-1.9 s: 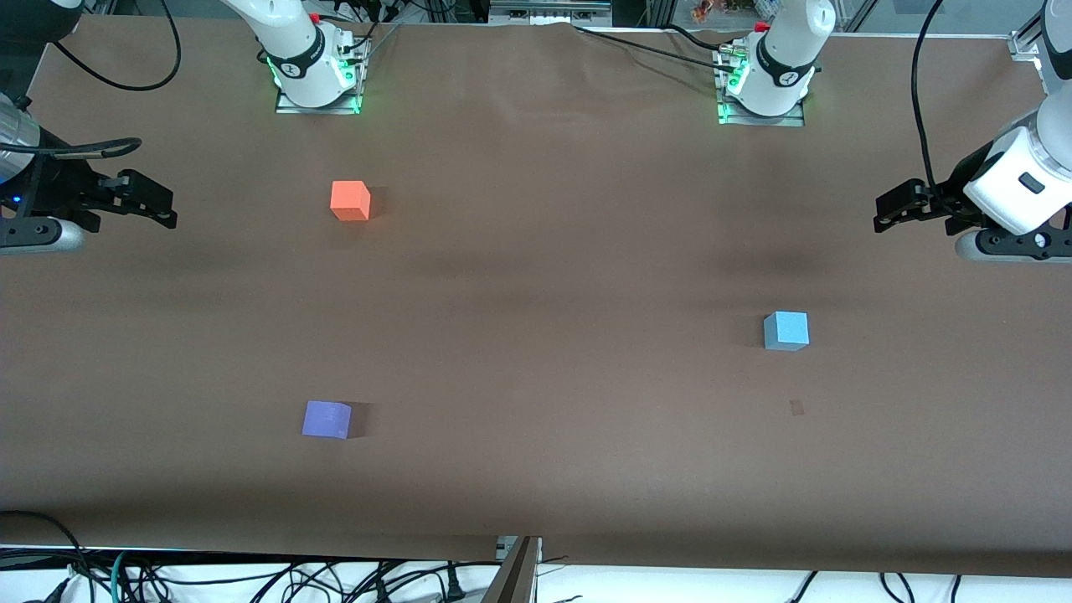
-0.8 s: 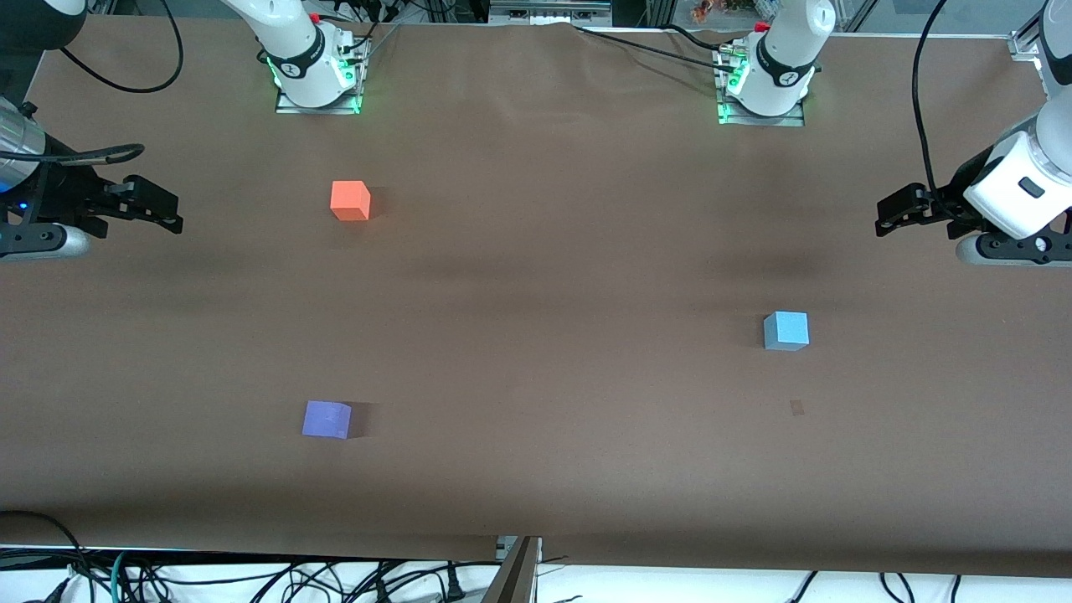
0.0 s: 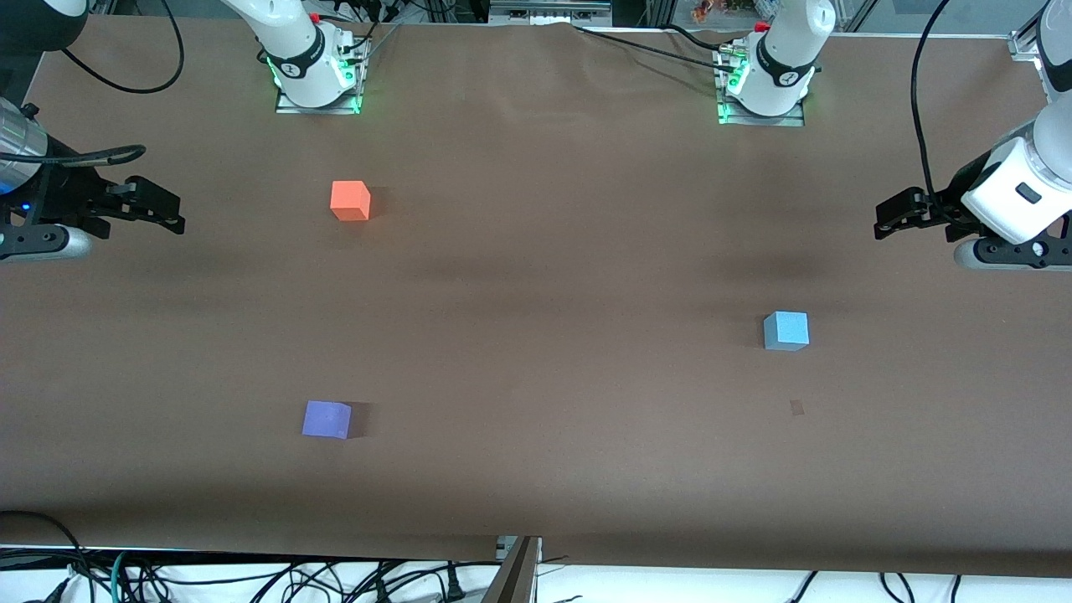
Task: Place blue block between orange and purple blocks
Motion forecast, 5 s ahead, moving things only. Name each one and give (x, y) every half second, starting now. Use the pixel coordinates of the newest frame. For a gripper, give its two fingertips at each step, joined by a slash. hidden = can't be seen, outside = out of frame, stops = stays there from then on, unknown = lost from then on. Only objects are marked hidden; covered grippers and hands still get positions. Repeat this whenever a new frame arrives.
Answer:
light blue block: (786, 330) (786, 330) (786, 330) (786, 330) (786, 330) (784, 330) (773, 329) (700, 321) (535, 310) (523, 316) (512, 321)
robot's left gripper: (878, 233)/(944, 235) (878, 233)/(943, 235) (850, 269)/(909, 270) (792, 324)/(840, 325) (772, 337)/(816, 337) (765, 337)/(807, 337) (765, 335)/(791, 336) (688, 326)/(715, 327) (517, 318)/(544, 313) (489, 325)/(516, 319) (502, 332)/(545, 319)
robot's right gripper: (111, 231)/(179, 227) (111, 232)/(179, 228) (114, 234)/(182, 229) (114, 234)/(182, 230) (114, 235)/(182, 230) (114, 235)/(182, 230) (114, 235)/(182, 231) (112, 236)/(180, 232) (120, 254)/(185, 251) (140, 270)/(201, 268) (207, 291)/(264, 289)

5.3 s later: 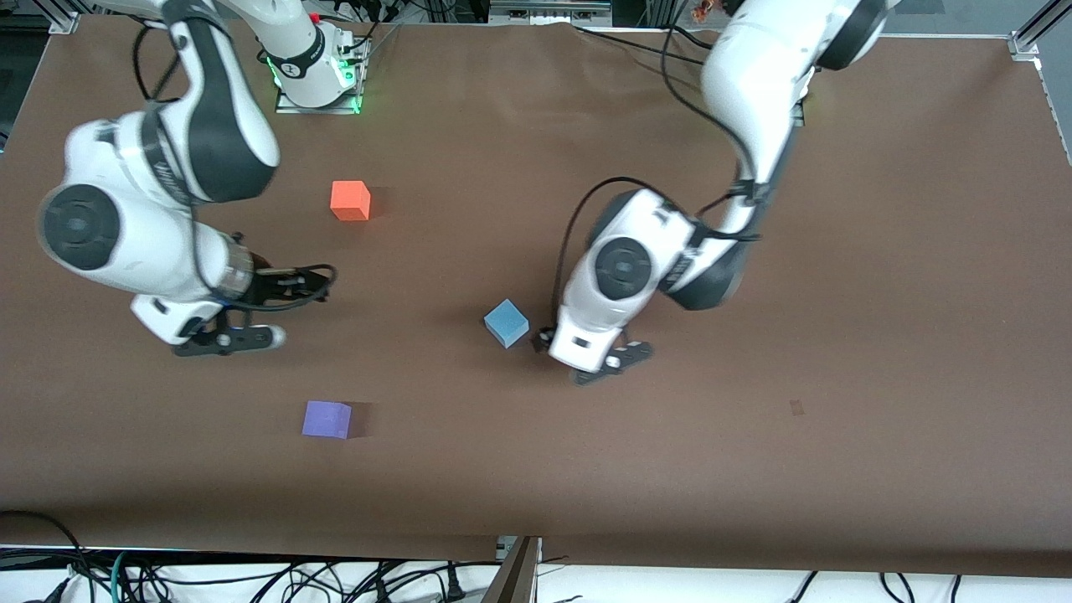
light blue block: (506, 323) (506, 323) (506, 323) hidden hidden hidden hidden hidden (331, 338) (330, 311) (332, 311)
robot's left gripper: (547, 344)/(592, 326) (786, 370)/(830, 346) (887, 315)/(938, 296) (883, 206)/(937, 187) (872, 231)/(925, 211) (875, 287)/(927, 267) (894, 280)/(949, 259) (925, 226)/(985, 202) (893, 216)/(956, 197) (893, 216)/(956, 197) (884, 215)/(948, 197)
robot's right gripper: (262, 301)/(318, 296) (365, 317)/(417, 304) (446, 323)/(492, 305) (468, 334)/(509, 312) (482, 329)/(521, 305) (486, 330)/(523, 307) (492, 332)/(516, 318) (389, 358)/(417, 351) (301, 336)/(329, 336) (312, 308)/(337, 310) (317, 311)/(342, 314)

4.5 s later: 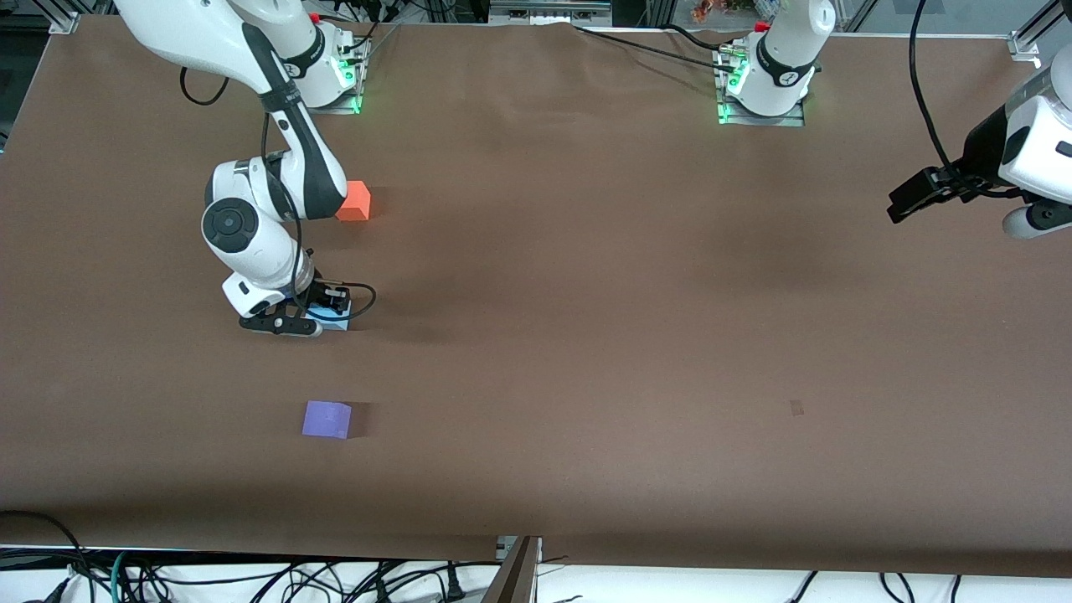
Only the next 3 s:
robot's right gripper: (312, 308)/(337, 310) (317, 311)/(343, 314) (290, 310)/(338, 312) (207, 288)/(268, 284) (157, 259)/(225, 255) (66, 212)/(140, 212) (92, 197)/(163, 196)

